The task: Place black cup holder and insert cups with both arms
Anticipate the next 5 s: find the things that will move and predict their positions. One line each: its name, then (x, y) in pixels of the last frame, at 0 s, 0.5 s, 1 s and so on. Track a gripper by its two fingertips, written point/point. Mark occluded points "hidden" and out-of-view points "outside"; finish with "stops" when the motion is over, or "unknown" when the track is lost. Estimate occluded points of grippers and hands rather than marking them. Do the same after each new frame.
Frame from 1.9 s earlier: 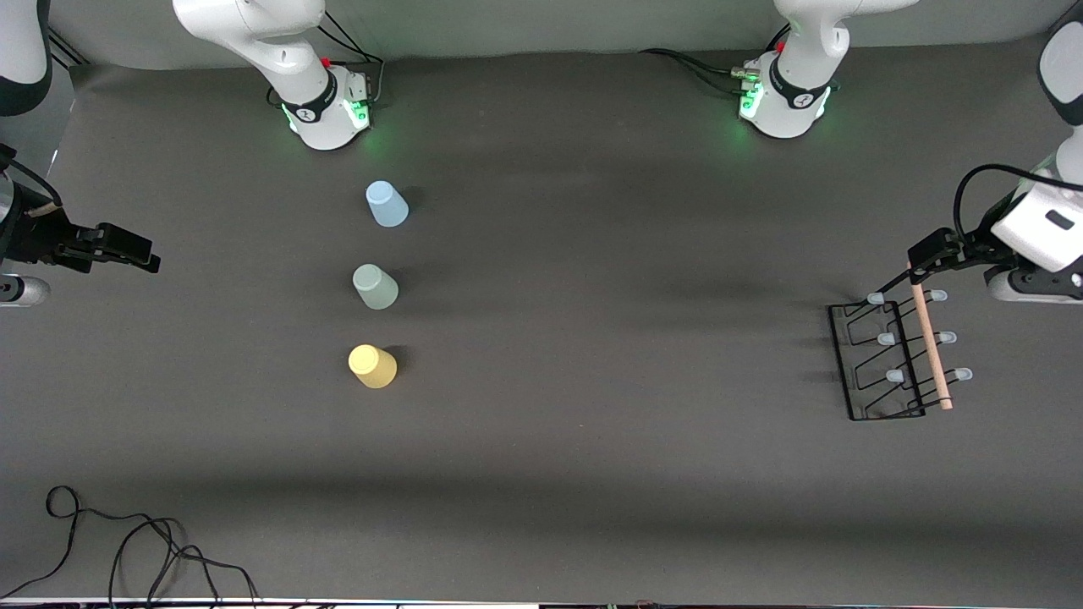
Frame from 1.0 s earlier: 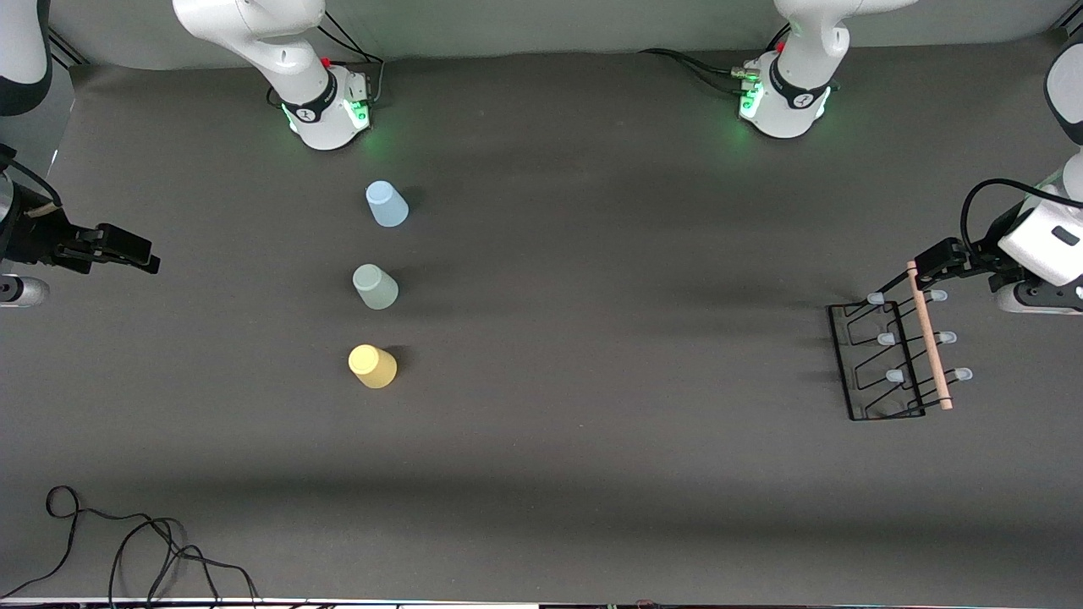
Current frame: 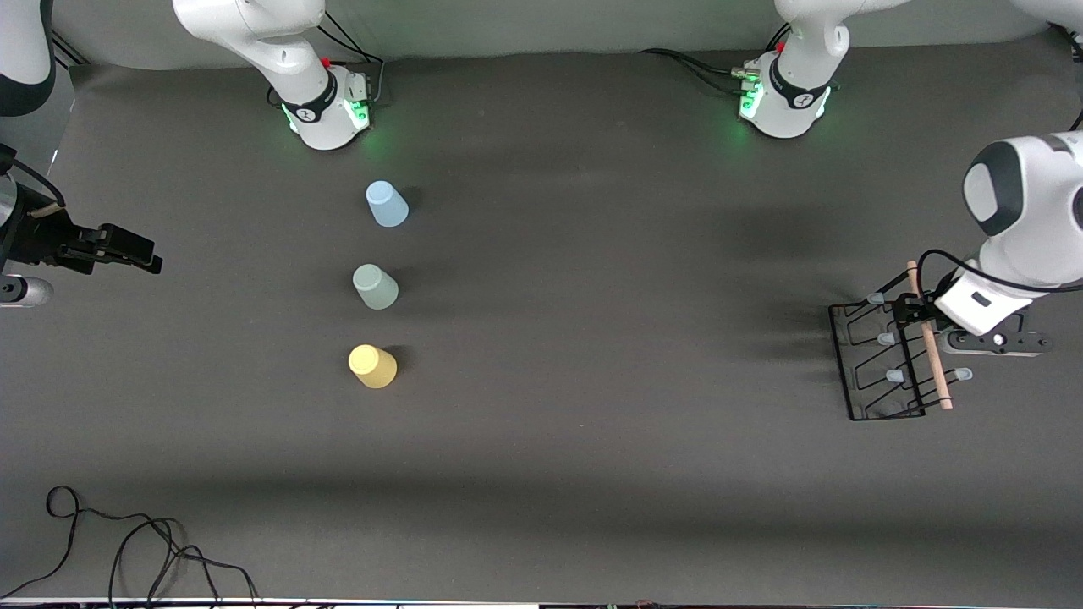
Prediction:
black wire cup holder with wooden handle: (893, 352) (892, 353) (890, 351) (834, 336) (715, 306) (618, 274) (554, 276) (535, 271) stops
robot's left gripper: (900, 323)/(937, 324) (902, 324)/(925, 324) (920, 322)/(930, 322) (856, 304)/(866, 304) (711, 266)/(721, 266) (610, 234)/(619, 234) (546, 239)/(554, 239) (524, 236)/(535, 237) (504, 240)/(552, 241) (577, 251)/(635, 246) (726, 304)/(790, 297)

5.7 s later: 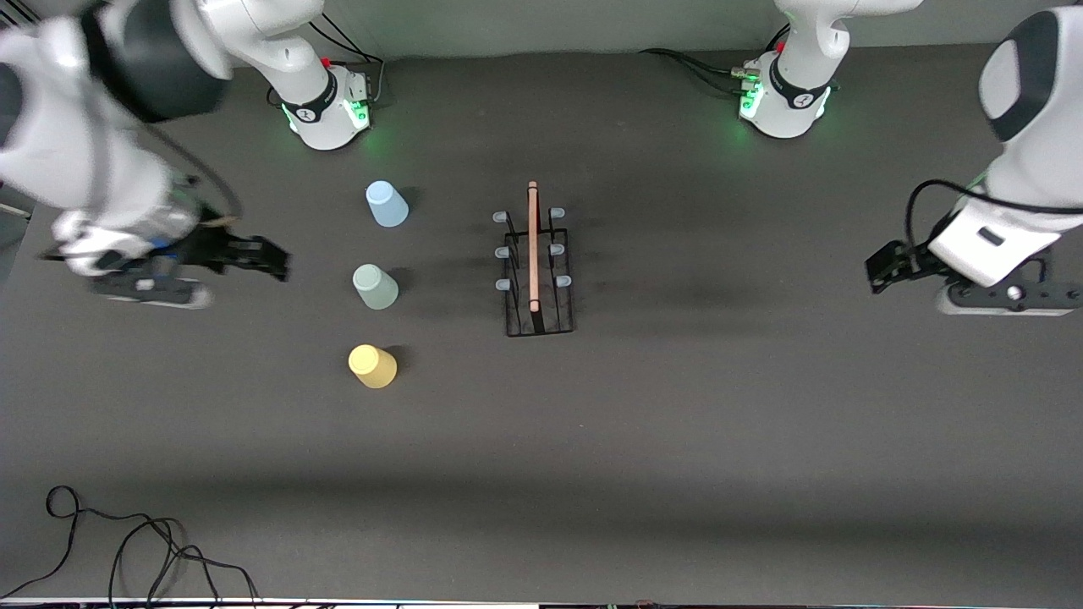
pale green cup: (376, 286) (376, 286) (376, 286) (376, 286) (374, 287) (370, 271) (364, 248) (410, 228) (459, 209) (483, 208) (492, 219)
robot's left gripper: (875, 288)/(945, 289) (927, 270)/(1001, 274) stops
robot's right gripper: (224, 269)/(282, 275) (302, 272)/(350, 277) (327, 268)/(371, 272) (344, 280)/(386, 283) (352, 284)/(383, 286) (340, 269)/(371, 272) (339, 241)/(372, 245) (404, 207)/(437, 213) (443, 182)/(476, 189) (472, 206)/(503, 213) (477, 216)/(507, 222)

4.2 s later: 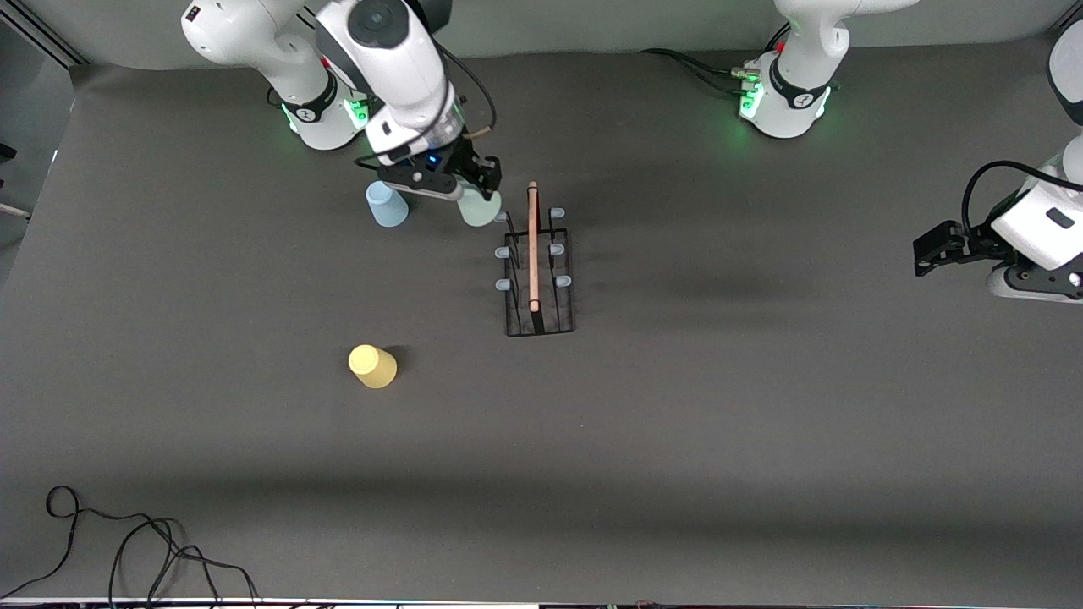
pale green cup: (477, 201) (486, 212) (495, 223) (504, 233) stops
yellow cup: (372, 365) (372, 365) (372, 365) (372, 365) (372, 365) (372, 365) (372, 365) (372, 365) (372, 365) (405, 340) (441, 313)
robot's right gripper: (456, 191)/(488, 197) (475, 210)/(505, 217) (480, 217)/(510, 223) (475, 216)/(518, 225) (414, 244)/(461, 253) (307, 306)/(354, 310) (307, 343)/(350, 349) (340, 363)/(381, 371) (346, 365)/(386, 373) (366, 359)/(395, 363) (409, 319)/(440, 326)

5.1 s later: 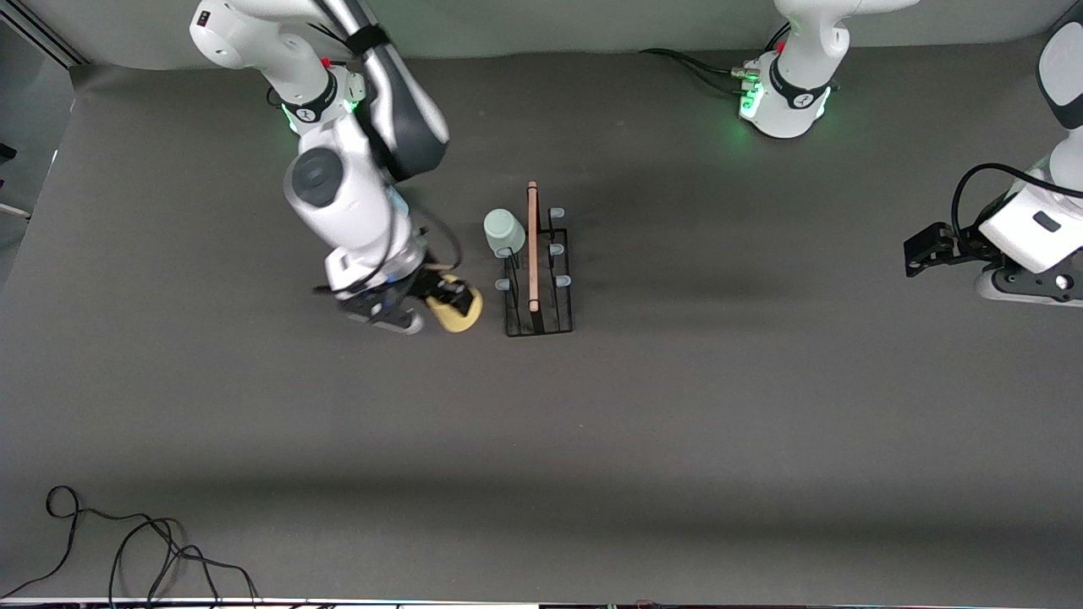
yellow cup: (452, 304) (480, 291) (495, 287) (499, 289) stops
robot's right gripper: (433, 303)/(465, 311) (470, 280)/(501, 291) (475, 281)/(506, 292) (465, 281)/(509, 296) (349, 282)/(403, 298) (196, 271)/(255, 281) (126, 269)/(187, 274) (124, 269)/(187, 274) (120, 273)/(182, 279) (113, 283)/(176, 288) (86, 277)/(149, 279)

